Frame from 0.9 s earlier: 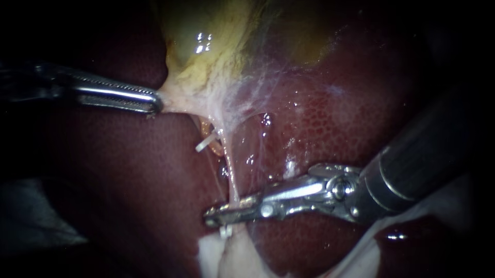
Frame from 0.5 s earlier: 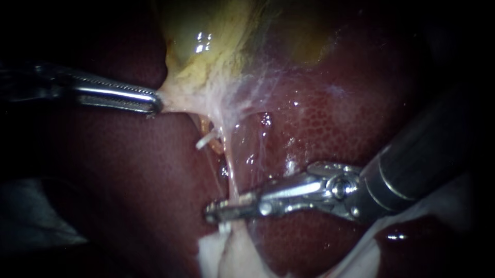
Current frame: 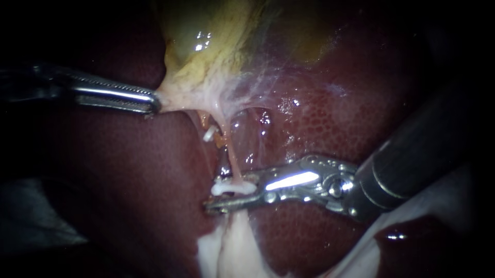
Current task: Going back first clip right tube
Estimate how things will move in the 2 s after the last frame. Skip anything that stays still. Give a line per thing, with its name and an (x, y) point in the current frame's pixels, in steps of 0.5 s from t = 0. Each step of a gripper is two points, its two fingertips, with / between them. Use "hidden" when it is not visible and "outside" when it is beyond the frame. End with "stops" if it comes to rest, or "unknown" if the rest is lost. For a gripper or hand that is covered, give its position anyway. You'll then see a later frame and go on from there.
right gripper: (216, 183)/(205, 206) (220, 172)/(210, 198) (243, 167)/(229, 198) (276, 142)/(272, 187) (299, 132)/(295, 179)

